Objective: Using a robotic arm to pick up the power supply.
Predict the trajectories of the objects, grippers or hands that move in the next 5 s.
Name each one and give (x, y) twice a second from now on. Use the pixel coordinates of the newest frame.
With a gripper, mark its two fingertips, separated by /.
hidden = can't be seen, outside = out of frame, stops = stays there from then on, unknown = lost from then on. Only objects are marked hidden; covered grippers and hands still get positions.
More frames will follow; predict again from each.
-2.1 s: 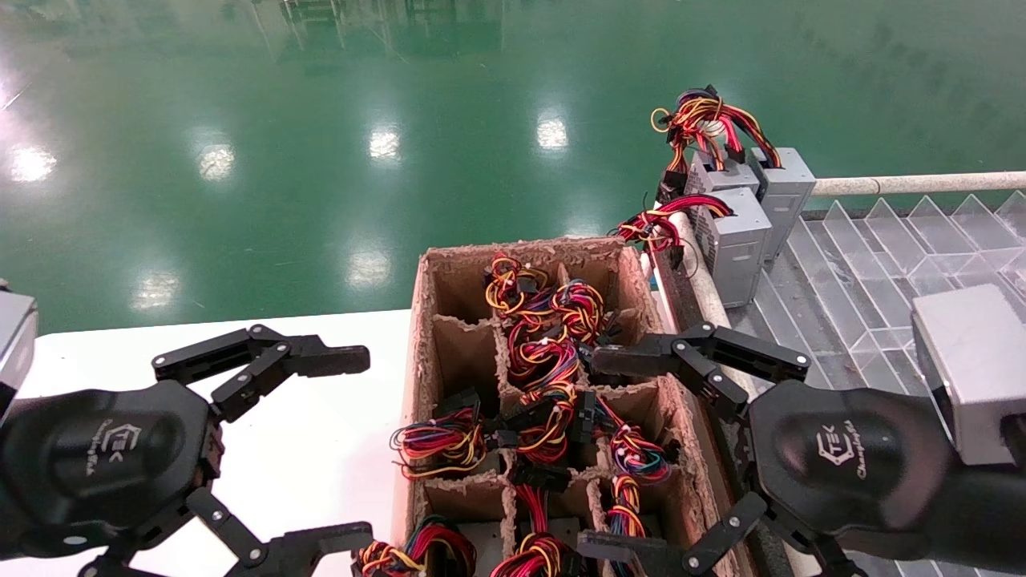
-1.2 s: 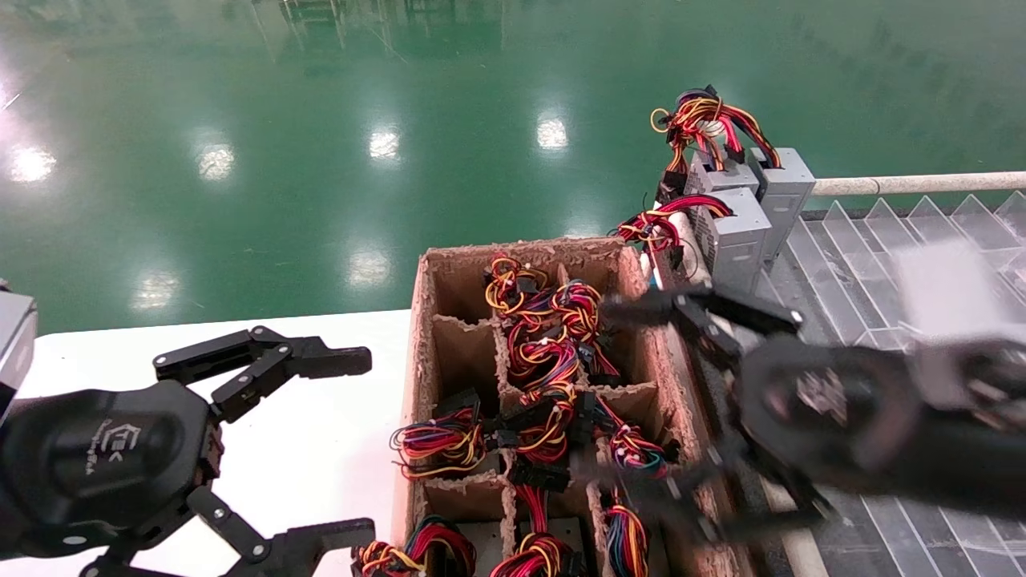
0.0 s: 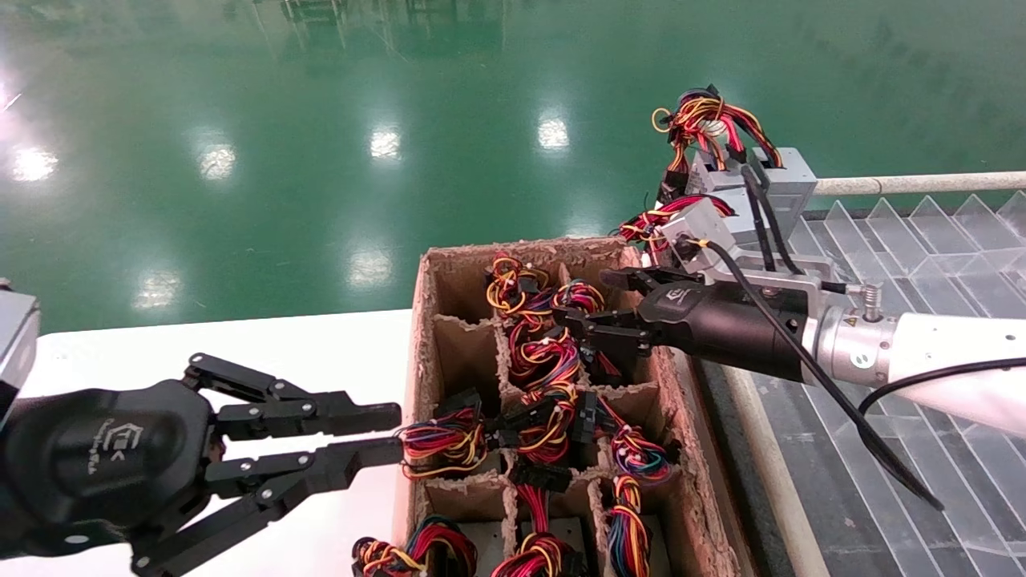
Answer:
gray power supply with colored cables: (604, 353) (604, 353) (621, 306) (638, 260) (677, 230) (750, 225) (824, 219) (839, 219) (838, 216) (821, 215) (801, 223)
robot's right gripper: (556, 335)/(591, 301) (569, 337)/(589, 318) (581, 314)/(588, 307) (603, 209)/(607, 203) (723, 19)/(729, 10) (856, 2)/outside (885, 87)/(891, 80) (898, 93)/(904, 87) (884, 105)/(890, 100) (844, 109)/(849, 103) (782, 134)/(786, 129)

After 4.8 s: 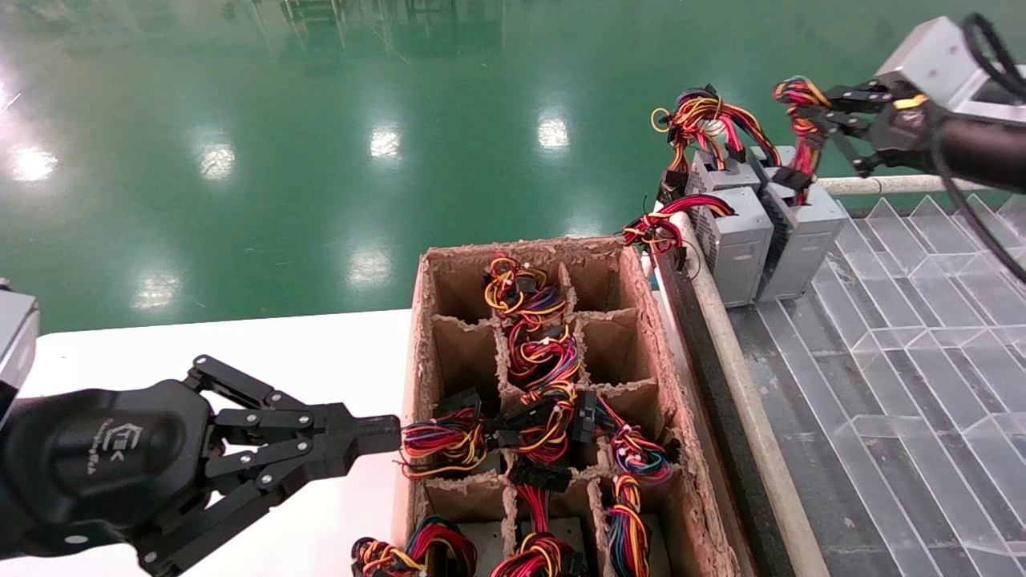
robot's left gripper: (400, 445)/(400, 437) (400, 445)/(400, 437) (400, 445)/(400, 437) (400, 445)/(400, 437) (399, 451)/(399, 431) (394, 480)/(394, 406) (377, 519)/(379, 379) (366, 535)/(370, 369) stops
robot's right gripper: (798, 125)/(802, 119) (780, 140)/(784, 134) (787, 121)/(799, 106) (755, 146)/(786, 107) (689, 219)/(727, 160) (636, 304)/(669, 228) (600, 431)/(619, 325) outside/(595, 425) (596, 575)/(596, 419) (596, 566)/(597, 413) (595, 563)/(597, 412)

